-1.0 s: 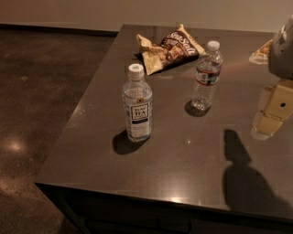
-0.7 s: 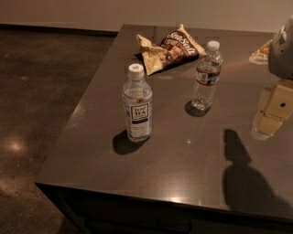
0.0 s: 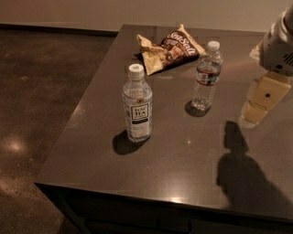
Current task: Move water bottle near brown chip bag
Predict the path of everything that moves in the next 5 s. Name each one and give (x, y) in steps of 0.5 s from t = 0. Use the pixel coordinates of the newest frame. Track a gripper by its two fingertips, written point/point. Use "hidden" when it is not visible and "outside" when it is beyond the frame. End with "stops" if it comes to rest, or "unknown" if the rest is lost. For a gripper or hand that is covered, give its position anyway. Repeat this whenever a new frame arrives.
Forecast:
clear water bottle with red-striped label: (206, 80) (206, 80) (206, 80) (206, 80) (206, 78) (200, 75) (196, 69) (194, 59) (192, 48) (189, 45) (185, 46)
robot gripper: (246, 125)/(251, 56) (230, 112)/(248, 55) (216, 100)/(241, 57) (201, 97)/(224, 58) (192, 92)/(201, 57) (191, 83)/(195, 68) (188, 76)/(190, 62) (187, 65)/(188, 51) (185, 54)/(185, 40) (179, 50)/(182, 36) (174, 52)/(178, 36)

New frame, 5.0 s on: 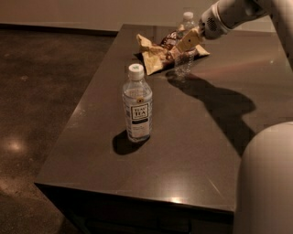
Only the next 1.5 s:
clear water bottle with red-striped label: (185, 46) (181, 48) (179, 48) (179, 47)

